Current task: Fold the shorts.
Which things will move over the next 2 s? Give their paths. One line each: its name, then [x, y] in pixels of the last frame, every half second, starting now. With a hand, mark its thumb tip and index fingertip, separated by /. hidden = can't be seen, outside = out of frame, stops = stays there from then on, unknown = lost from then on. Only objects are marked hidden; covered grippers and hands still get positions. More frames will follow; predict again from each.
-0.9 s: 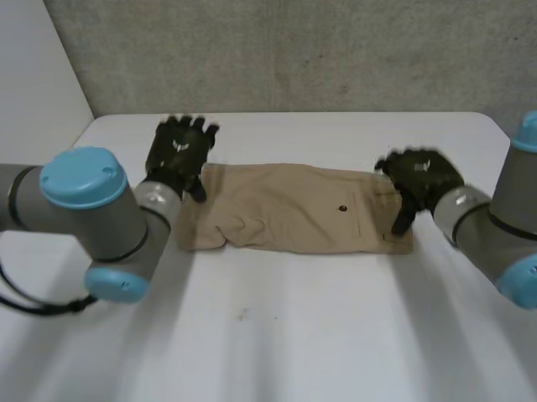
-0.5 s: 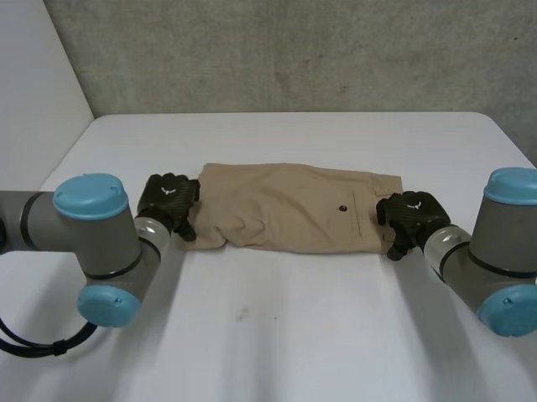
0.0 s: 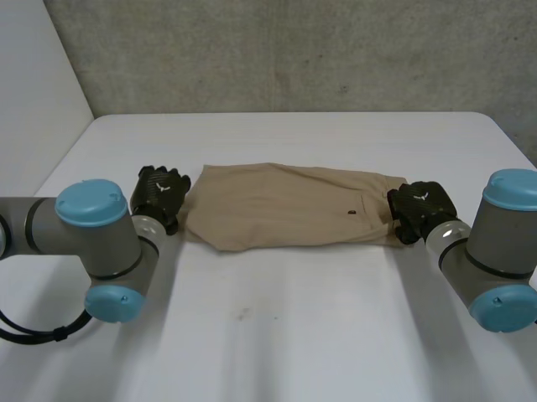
tan shorts: [293, 207] [335, 222] [277, 229] [279, 233] [284, 236]
left robot hand: [172, 231]/[186, 182] [154, 210]/[164, 137] [158, 196]/[164, 121] [243, 225]/[248, 154] [247, 279]/[243, 214]
right robot hand: [401, 236]/[394, 214] [468, 215]/[448, 181] [250, 228]/[216, 203] [303, 224]/[278, 157] [321, 250]/[308, 193]

